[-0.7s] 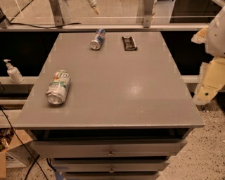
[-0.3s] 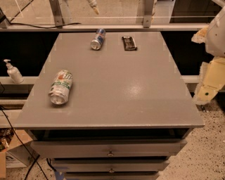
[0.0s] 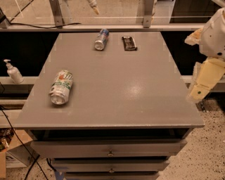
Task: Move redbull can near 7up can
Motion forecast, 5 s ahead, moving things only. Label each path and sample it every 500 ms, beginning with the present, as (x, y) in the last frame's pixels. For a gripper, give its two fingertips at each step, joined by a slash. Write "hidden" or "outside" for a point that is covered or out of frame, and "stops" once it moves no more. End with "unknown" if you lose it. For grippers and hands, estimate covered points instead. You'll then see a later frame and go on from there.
white and green 7up can: (61, 87) (60, 87) (57, 87) (54, 87) stops
robot gripper: (192, 102)/(187, 98) (183, 99)/(179, 95) (162, 90)/(159, 86) (134, 77)/(132, 74) (119, 69)/(118, 66) (111, 64)/(110, 60) (103, 58)/(102, 54) (93, 51)/(92, 48) (86, 47)/(85, 44) (82, 45)/(81, 42) (86, 44)/(92, 39)

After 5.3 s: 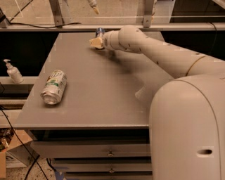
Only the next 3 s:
blue and silver Red Bull can: (100, 38) (96, 36) (91, 34) (85, 45) (78, 55) (77, 68) (77, 75)
robot gripper: (90, 44)/(103, 36) (94, 41)/(102, 34) (90, 38)/(98, 31) (86, 48)/(90, 40) (83, 58)/(83, 50) (83, 72)/(83, 62) (83, 79)/(83, 69)

